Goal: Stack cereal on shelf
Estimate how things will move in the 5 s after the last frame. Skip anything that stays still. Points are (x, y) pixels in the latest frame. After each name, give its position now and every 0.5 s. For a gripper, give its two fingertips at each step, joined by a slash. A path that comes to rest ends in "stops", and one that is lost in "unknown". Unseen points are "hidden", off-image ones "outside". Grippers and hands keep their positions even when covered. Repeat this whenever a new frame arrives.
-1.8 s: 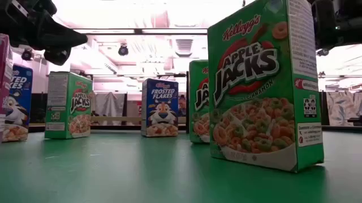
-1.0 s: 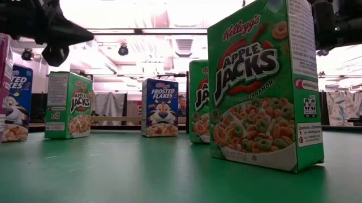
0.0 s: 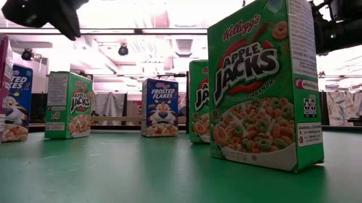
green Apple Jacks cereal box: (68, 105) (68, 105) (68, 105) (68, 105) (69, 105) (86, 91) (109, 77) (121, 76) (122, 87) (119, 96) (117, 99)
robot's left gripper: (74, 40)/(78, 38) (64, 61)/(83, 55) (65, 72)/(83, 70) (67, 80)/(85, 81) (70, 81)/(82, 82) (82, 73)/(90, 73) (122, 42)/(118, 42) (129, 63)/(126, 64) (127, 73)/(123, 74) (122, 87)/(119, 88) (122, 87)/(119, 88)

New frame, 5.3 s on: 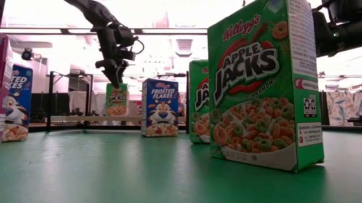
green Apple Jacks cereal box: (118, 100) (119, 100) (119, 100) (116, 100) (112, 100) (106, 100) (101, 100) stops
robot's left gripper: (122, 87)/(118, 88) (121, 83)/(116, 85) (134, 74)/(132, 75) (133, 88)/(133, 88) (126, 90)/(126, 90) (121, 91)/(121, 91) (115, 91)/(115, 91) (114, 89)/(114, 89) (147, 51)/(147, 51) (146, 21)/(146, 21) (133, 21)/(133, 21)
robot's right gripper: (261, 56)/(260, 63) (261, 56)/(260, 63) (261, 56)/(260, 63) (261, 56)/(260, 63) (261, 56)/(260, 63) (261, 56)/(260, 63) (261, 57)/(260, 64) (261, 57)/(260, 64) (261, 56)/(260, 63) (251, 40)/(251, 48) (222, 31)/(224, 37)

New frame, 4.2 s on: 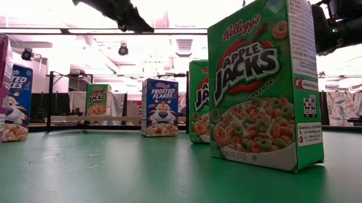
blue Frosted Flakes cereal box: (159, 108) (159, 108) (159, 108) (159, 108) (159, 108) (159, 108) (159, 108) (160, 108) (161, 108) (161, 103) (156, 99)
robot's left gripper: (153, 30)/(153, 30) (141, 21)/(141, 21) (129, 23)/(129, 23) (131, 31)/(131, 31) (131, 19)/(131, 19) outside stops
robot's right gripper: (259, 50)/(259, 58) (239, 34)/(239, 41) (210, 25)/(212, 31) (173, 17)/(177, 20) (170, 25)/(169, 30) (161, 37)/(161, 43) (154, 61)/(154, 64) (157, 81)/(156, 83) (157, 92)/(156, 92) (157, 87)/(157, 89) (147, 55)/(149, 59)

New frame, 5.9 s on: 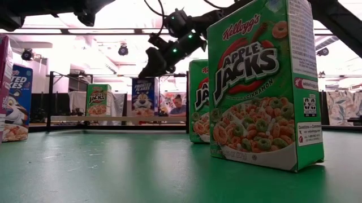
robot's left gripper: outside outside outside (140, 26)/(140, 26) (139, 36)/(139, 36) (138, 46)/(138, 46) (142, 64)/(138, 65) (150, 73)/(147, 72) (150, 81)/(148, 80) (150, 82)/(148, 81) (146, 83)/(144, 84)
robot's right gripper: (138, 76)/(143, 76) (142, 64)/(147, 66) (156, 24)/(158, 28) (178, 28)/(177, 33) (190, 39)/(187, 43) (191, 43)/(188, 45) (193, 48)/(190, 49) (198, 58)/(194, 59) (199, 60)/(195, 61) stops

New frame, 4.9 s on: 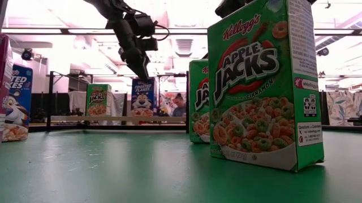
blue Frosted Flakes cereal box: (144, 97) (137, 97) (134, 98) stops
robot's left gripper: (148, 83)/(146, 83) (140, 81)/(138, 82) (137, 82)/(136, 83) (137, 86)/(136, 86) (138, 85)/(137, 86) (137, 78)/(136, 79) (148, 44)/(146, 40) (151, 16)/(148, 7) stops
robot's right gripper: (200, 61)/(196, 62) (200, 61)/(196, 62) (199, 60)/(196, 62) (199, 60)/(196, 62) (199, 60)/(196, 62) (200, 61)/(196, 62) (199, 58)/(196, 61) (198, 30)/(196, 37) (241, 59)/(238, 61) (249, 58)/(249, 59) (255, 80)/(252, 81)

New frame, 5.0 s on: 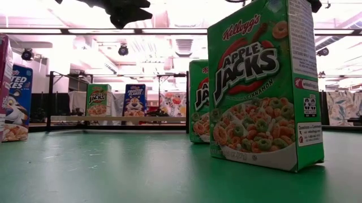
purple Raisin Bran cereal box: hidden hidden hidden hidden hidden (184, 56) (164, 76) (161, 96) (165, 96) stops
robot's left gripper: (151, 15)/(148, 6) (152, 15)/(149, 6) (152, 15)/(150, 5) (152, 14)/(149, 5) (154, 10)/(153, 2) outside outside stops
robot's right gripper: (255, 80)/(252, 81) (252, 93)/(250, 93) (250, 93)/(248, 94) (244, 82)/(243, 83) (222, 35)/(222, 40) (183, 35)/(185, 38) (157, 60)/(159, 60) (154, 79)/(156, 79) (156, 82)/(159, 81) (163, 66)/(165, 66) (168, 78)/(168, 78)

